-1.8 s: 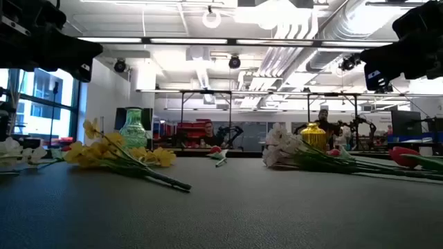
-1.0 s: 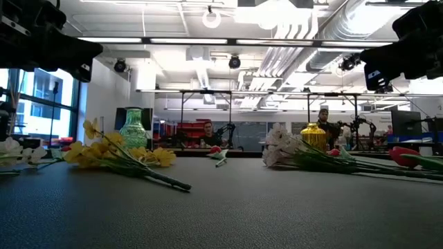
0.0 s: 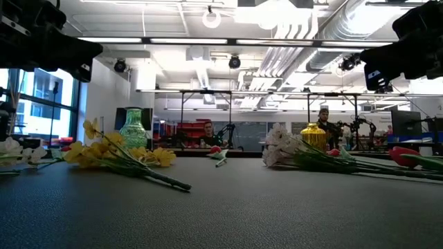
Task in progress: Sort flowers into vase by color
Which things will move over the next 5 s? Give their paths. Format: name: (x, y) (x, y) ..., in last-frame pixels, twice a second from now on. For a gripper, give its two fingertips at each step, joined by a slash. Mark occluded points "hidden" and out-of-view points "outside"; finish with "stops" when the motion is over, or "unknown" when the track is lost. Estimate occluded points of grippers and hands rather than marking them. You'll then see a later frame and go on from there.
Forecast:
white flower bunch: (308, 153) (308, 153) (308, 153) (308, 153) (308, 153) (308, 153) (304, 129) (296, 90) (289, 50) (288, 38) (292, 45)
left gripper: (102, 47)/(102, 50) (102, 47)/(102, 50) (102, 47)/(102, 50) (102, 46)/(102, 50) (102, 36)/(102, 40) (102, 36)/(102, 40) (103, 36)/(103, 41) (104, 37)/(104, 41) (104, 38)/(104, 42) (105, 36)/(105, 40) (105, 33)/(105, 37)
right gripper: (360, 55)/(361, 59) (358, 45)/(359, 49) (357, 35)/(356, 39) (355, 26)/(354, 29) (346, 80)/(350, 84) (355, 121)/(362, 120) (343, 121)/(351, 119) (318, 88)/(323, 89) (293, 55)/(296, 58) (287, 49)/(289, 53) (293, 61)/(295, 65)

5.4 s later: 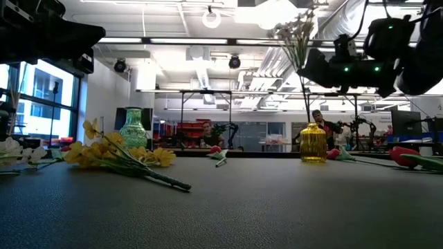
white flower bunch: (296, 50) (288, 66) (285, 79) (285, 87) stops
left gripper: (105, 30)/(105, 35) (105, 30)/(105, 35) (105, 30)/(105, 35) (110, 41)/(111, 46) (117, 59)/(117, 63) (100, 55)/(100, 59) (85, 50)/(85, 54) (85, 56)/(85, 60) (87, 62)/(87, 66) stops
right gripper: (298, 71)/(300, 74) (294, 85)/(296, 88) (293, 89)/(299, 93) (296, 77)/(306, 79) (251, 54)/(257, 60) (157, 87)/(178, 96) (131, 116)/(161, 118) (202, 121)/(220, 119) (306, 128)/(310, 127) (405, 139)/(410, 137) (442, 158)/(442, 157)

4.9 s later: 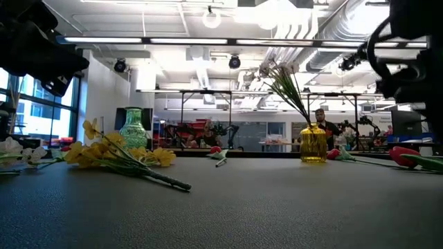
red tulip: (419, 160) (421, 160) (332, 109) (262, 21) (230, 38) (228, 42) (227, 42) (223, 29) (179, 28) (136, 26) (132, 51)
left gripper: (88, 62)/(88, 66) (85, 50)/(85, 54) (89, 5)/(89, 10) (153, 16)/(153, 21) (209, 21)/(216, 37) (227, 16)/(232, 32) (228, 16)/(230, 23) (227, 33)/(228, 38) (181, 30)/(181, 33) (138, 33)/(136, 36) (136, 51)/(134, 54)
right gripper: (442, 156)/(442, 155) (442, 163)/(442, 164) (337, 108)/(341, 110) (249, 3)/(253, 8) (222, 0)/(225, 0) (215, 1)/(219, 8) (214, 1)/(218, 8) (221, 12)/(219, 22) (247, 17)/(252, 30) (237, 47)/(246, 59) (236, 45)/(245, 57)

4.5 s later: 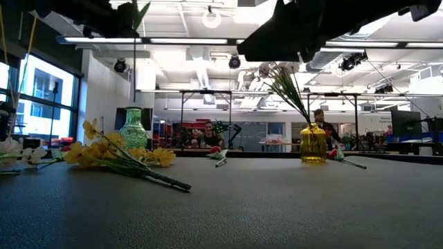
red tulip: (136, 26) (132, 51) (128, 76) (128, 75) (126, 75) (126, 75) (126, 74) (126, 74) (126, 74) (126, 74) hidden
left gripper: (138, 33)/(136, 36) (136, 51)/(134, 54) (134, 69)/(132, 73) (135, 44)/(130, 68) (141, 48)/(131, 53) (167, 77)/(161, 82) (193, 108)/(189, 110) (181, 107)/(177, 110) (163, 96)/(158, 101) (138, 91)/(134, 98) (101, 91)/(98, 97)
right gripper: (237, 47)/(246, 59) (236, 45)/(245, 57) (235, 43)/(244, 55) (238, 43)/(247, 55) (253, 44)/(259, 56) (298, 81)/(303, 92) (335, 114)/(340, 123) (285, 81)/(294, 89) (242, 49)/(253, 55) (174, 64)/(186, 84) (107, 157)/(144, 154)

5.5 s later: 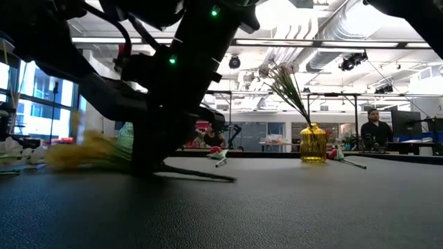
yellow flower bunch: (114, 155) (187, 108) (255, 71) (249, 34) (275, 5) (261, 10) (252, 10) (240, 14) (240, 17) (240, 17) (260, 14)
left gripper: (126, 113)/(122, 120) (100, 82)/(98, 86) (117, 98)/(113, 103) (213, 84)/(211, 92) (250, 4)/(250, 19) (261, 4)/(269, 4) (267, 23)/(269, 27) (249, 65)/(247, 70) (248, 70)/(246, 75) (247, 71)/(246, 76) (249, 64)/(248, 69)
right gripper: (138, 174)/(147, 172) (224, 113)/(229, 113) (296, 81)/(301, 84) (271, 40)/(275, 45) (264, 0)/(268, 0) (254, 0)/(259, 0) (252, 0)/(262, 0) (251, 1)/(255, 19) (251, 29)/(255, 49) (211, 17)/(219, 29) (234, 19)/(238, 26)

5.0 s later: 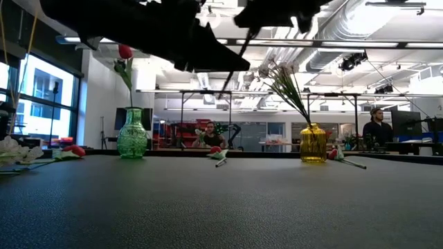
white flower bunch: (286, 89) (286, 89) (286, 89) (286, 89) (285, 89) (284, 90) (284, 91) (283, 87) (289, 79) (298, 81) (300, 87)
yellow flower bunch: (260, 14) (302, 11) (301, 35) (300, 59) (299, 68) (297, 77) (296, 86) (294, 81) (302, 71) (309, 75) (307, 79)
left gripper: (249, 64)/(248, 69) (234, 110)/(231, 115) (236, 106)/(234, 111) (238, 102)/(236, 107) (238, 101)/(236, 106) (239, 100)/(237, 105) (239, 99)/(237, 104) (241, 93)/(239, 98) (242, 90)/(240, 95) (243, 87)/(241, 92) (243, 85)/(242, 91)
right gripper: (234, 19)/(238, 26) (293, 36)/(297, 39) (296, 61)/(300, 63) (298, 85)/(303, 86) (297, 92)/(302, 94) (296, 100)/(301, 102) (294, 107)/(300, 109) (294, 105)/(301, 106) (298, 96)/(304, 99) (300, 104)/(307, 106) (299, 101)/(312, 101)

